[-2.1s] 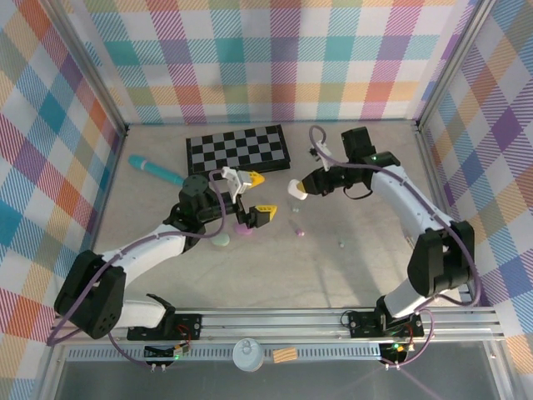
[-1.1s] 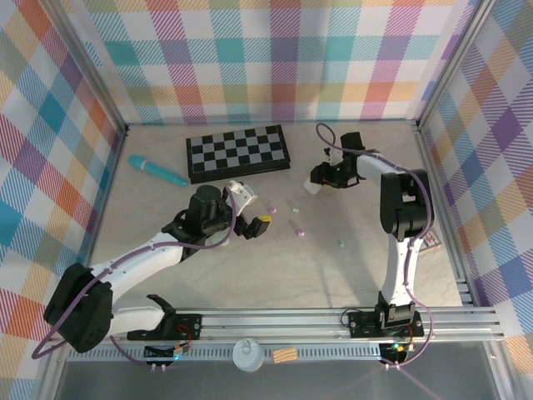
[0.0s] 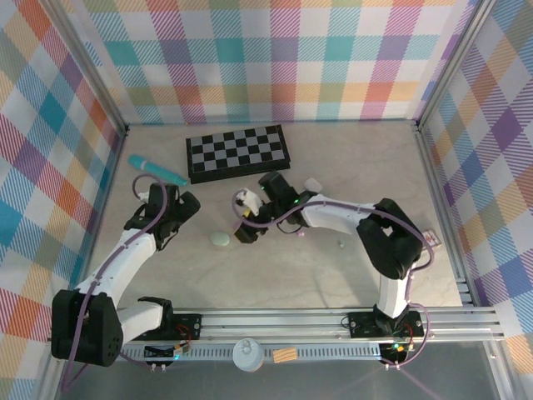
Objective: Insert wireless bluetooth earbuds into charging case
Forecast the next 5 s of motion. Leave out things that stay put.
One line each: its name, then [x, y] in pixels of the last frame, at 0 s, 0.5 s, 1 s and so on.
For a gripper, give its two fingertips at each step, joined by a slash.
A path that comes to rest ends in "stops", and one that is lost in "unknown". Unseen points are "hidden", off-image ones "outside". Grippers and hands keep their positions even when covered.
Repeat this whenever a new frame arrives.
mint green charging case: [220, 239] [220, 239] [220, 239] [218, 238] [223, 236] [242, 225] [261, 214] [280, 202] stops
robot's left gripper: [167, 218]/[191, 201] [162, 225]/[183, 205] [164, 226]/[185, 206] [165, 224]/[186, 204] [166, 211]/[189, 195] [215, 183]/[240, 193] [261, 194]/[273, 223] [277, 195]/[281, 225] [281, 202]/[282, 223] [281, 205]/[281, 220] [282, 206]/[282, 217]
robot's right gripper: [236, 232]/[244, 216] [220, 246]/[224, 227] [218, 245]/[221, 229] [220, 245]/[221, 236] [228, 237]/[230, 228] [276, 201]/[281, 193] [288, 201]/[292, 193] [284, 206]/[286, 197] [284, 209]/[286, 201] stops

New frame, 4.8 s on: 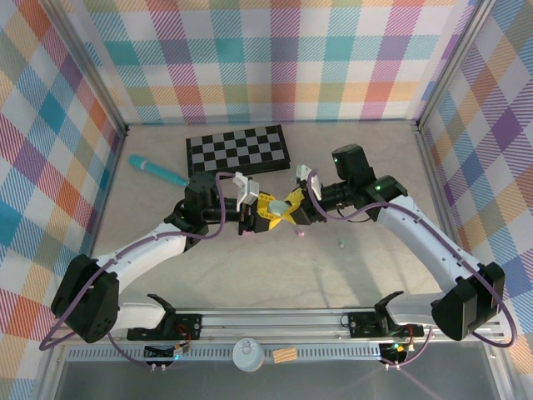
robot's right gripper: [285, 212]/[286, 203] [284, 209]/[288, 195] [288, 192]/[294, 178] [289, 190]/[297, 175] [289, 195]/[296, 177] [287, 194]/[289, 189] [289, 192]/[289, 191] [287, 191]/[288, 190] [289, 188]/[290, 187] stops

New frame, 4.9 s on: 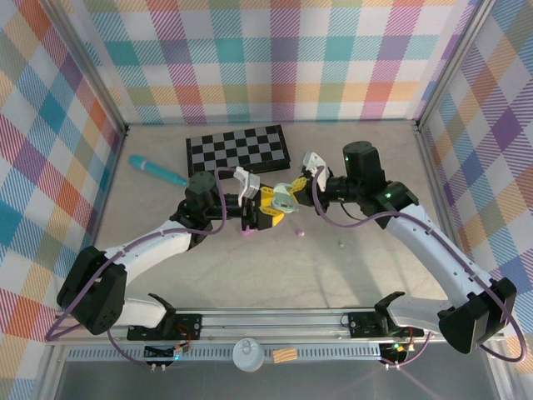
robot's right gripper: [291, 188]/[291, 186] [291, 187]/[291, 186] [291, 187]/[292, 185] [291, 187]/[291, 186] [291, 188]/[291, 186] [288, 194]/[296, 178] [317, 176]/[334, 160] [339, 190]/[356, 193] [334, 227]/[349, 232] [332, 235]/[347, 240] [329, 238]/[340, 242]

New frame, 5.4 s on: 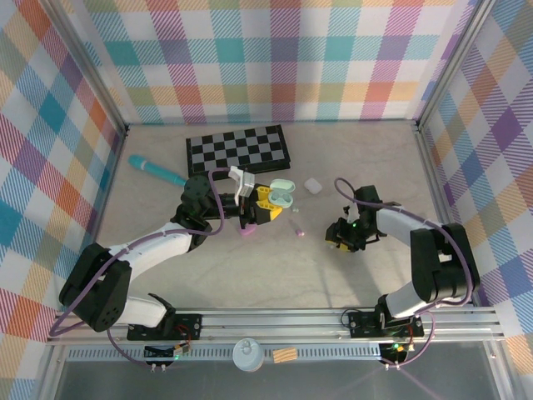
mint green charging case: [281, 193] [272, 195] [266, 198] [262, 201] [261, 202] [262, 202] [263, 202] [265, 201] [269, 198] [272, 194] [272, 193]
mint green earbud: [331, 245] [331, 245] [331, 245] [331, 245] [331, 245] [331, 245] hidden [312, 218] [306, 209] [291, 196] [277, 199]
robot's left gripper: [282, 196]/[282, 206] [273, 198]/[274, 208] [263, 203]/[264, 213] [261, 205]/[263, 215] [261, 205]/[263, 215] [262, 205]/[263, 215] [263, 205]/[265, 215] [265, 205]/[266, 214] [270, 201]/[271, 210] [272, 197]/[274, 207] [272, 197]/[274, 206]
robot's right gripper: [329, 240]/[339, 245] [329, 236]/[339, 236] [328, 238]/[336, 237] [328, 240]/[335, 238] [331, 242]/[336, 240] [331, 238]/[335, 237] [318, 218]/[323, 219] [310, 213]/[314, 215] [308, 201]/[312, 202] [289, 185]/[292, 186] [279, 191]/[282, 191]

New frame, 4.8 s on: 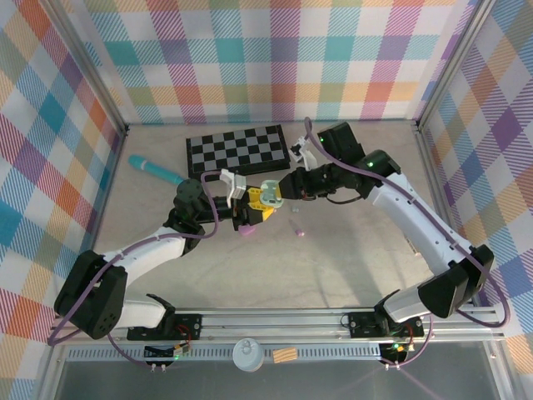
mint green charging case: [272, 193] [272, 193] [271, 193] [270, 194] [268, 194] [265, 196] [258, 202] stops
mint green earbud: [277, 199] [276, 199] [275, 201] [274, 200] [273, 200] [270, 201] [263, 208] stops
robot's left gripper: [272, 197]/[274, 206] [273, 196]/[274, 206] [273, 196]/[274, 206] [272, 195]/[273, 205] [269, 194]/[271, 204] [265, 199]/[266, 209] [256, 205]/[257, 216] stops
robot's right gripper: [279, 191]/[282, 190] [279, 192]/[283, 192] [279, 193]/[285, 193] [294, 190]/[301, 188] [320, 202]/[329, 204] [298, 203]/[306, 202] [292, 202]/[298, 199] [292, 207]/[298, 204] [293, 206]/[298, 203] [294, 205]/[298, 202] [305, 196]/[310, 194]

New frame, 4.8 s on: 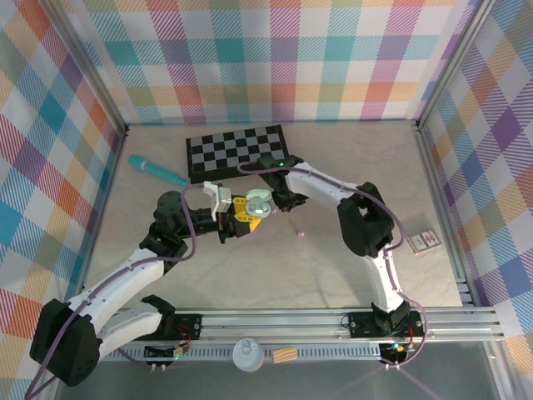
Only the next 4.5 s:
mint green charging case: [258, 202] [260, 201] [265, 195] [269, 189] [269, 185] [268, 182] [267, 179] stops
mint green earbud: [264, 208] [266, 207] [271, 201] [274, 194] hidden hidden hidden hidden [272, 182] [272, 182]
robot's left gripper: [258, 205]/[260, 216] [260, 204]/[262, 214] [265, 198]/[268, 207] [269, 192]/[272, 201] [270, 185]/[273, 195] [269, 183]/[272, 192] stops
robot's right gripper: [296, 200]/[300, 198] [323, 196]/[328, 196] [321, 186]/[325, 186] [301, 181]/[305, 181] [266, 175]/[270, 175] [261, 178]/[265, 178] [259, 178]/[266, 178] [261, 175]/[272, 174] [273, 151]/[292, 148] [265, 157]/[285, 155]

